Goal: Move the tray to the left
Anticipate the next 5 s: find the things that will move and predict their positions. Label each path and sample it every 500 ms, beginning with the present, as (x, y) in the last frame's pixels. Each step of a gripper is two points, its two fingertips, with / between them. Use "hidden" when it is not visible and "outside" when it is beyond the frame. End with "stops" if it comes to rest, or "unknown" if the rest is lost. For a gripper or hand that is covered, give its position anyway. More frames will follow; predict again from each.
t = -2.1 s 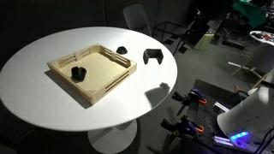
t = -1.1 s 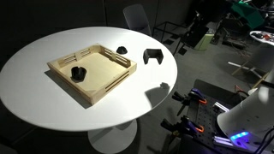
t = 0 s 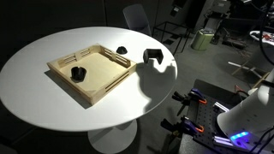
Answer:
gripper: (173, 8)/(172, 16) (159, 2)/(162, 11) (146, 8)/(153, 17) (136, 27)/(146, 36) (133, 46)/(145, 55) (136, 61)/(149, 69) (140, 67)/(153, 75) stops

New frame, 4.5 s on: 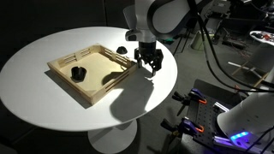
wooden tray: (92, 71) (91, 71) (90, 71) (89, 71) (88, 71) (87, 71) stops
gripper: (141, 68)/(154, 75) (141, 68)/(154, 75) (140, 69)/(153, 76) (138, 71)/(152, 79) (136, 68)/(149, 75) (133, 63)/(145, 70) (134, 65)/(147, 72) (136, 67)/(150, 74) (135, 68)/(150, 75) (132, 69)/(146, 76) (130, 68)/(143, 75)

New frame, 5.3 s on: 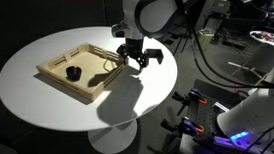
wooden tray: (84, 69) (82, 68) (81, 68) (81, 68) (81, 68) (81, 68) (81, 68) (81, 68) (76, 67) (68, 65) (62, 64)
black cup-shaped plastic part: (74, 73) (73, 73) (73, 73) (73, 73) (73, 73) (73, 73) (73, 73) (73, 72) (72, 71) (65, 69) (60, 68)
gripper: (127, 65)/(141, 71) (124, 60)/(137, 67) (129, 51)/(142, 58) (141, 42)/(155, 48) (141, 44)/(155, 50) (138, 51)/(153, 56) (129, 65)/(145, 69) (122, 75)/(138, 78) (116, 75)/(133, 78) (111, 71)/(127, 74) (103, 65)/(118, 68)

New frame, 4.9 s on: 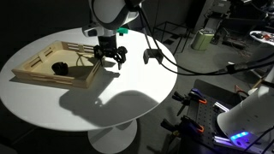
gripper: (105, 66)/(120, 69) (102, 64)/(117, 66) (105, 65)/(120, 67) (112, 62)/(127, 67) (118, 56)/(130, 66) (119, 55)/(124, 68) (129, 55)/(126, 67) (132, 54)/(128, 67) (133, 54)/(127, 66) (139, 54)/(129, 66) (150, 54)/(140, 65)

